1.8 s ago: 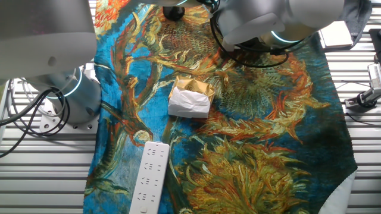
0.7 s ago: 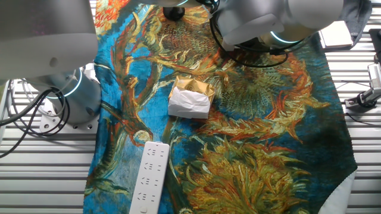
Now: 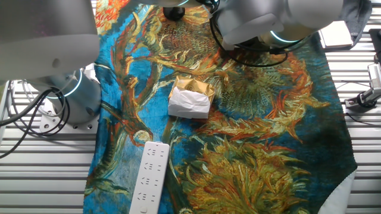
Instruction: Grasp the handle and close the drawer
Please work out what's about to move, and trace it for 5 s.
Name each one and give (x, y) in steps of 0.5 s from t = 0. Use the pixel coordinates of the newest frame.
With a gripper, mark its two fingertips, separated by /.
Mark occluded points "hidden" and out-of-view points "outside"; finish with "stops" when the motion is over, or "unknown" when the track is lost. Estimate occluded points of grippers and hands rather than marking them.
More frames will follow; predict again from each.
gripper: (247, 47)/(253, 48) (247, 46)/(253, 47) (247, 45)/(253, 46) (247, 45)/(253, 46) (247, 44)/(253, 45) (247, 44)/(253, 45) (247, 42)/(253, 44) stops

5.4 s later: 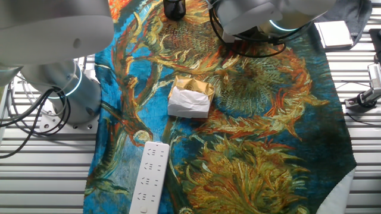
gripper: (247, 39)/(253, 40) (247, 38)/(253, 39) (247, 36)/(253, 38) (246, 35)/(252, 36) (246, 34)/(252, 36) (246, 33)/(252, 34) (246, 31)/(252, 33) (246, 30)/(252, 32) (245, 29)/(251, 30) stops

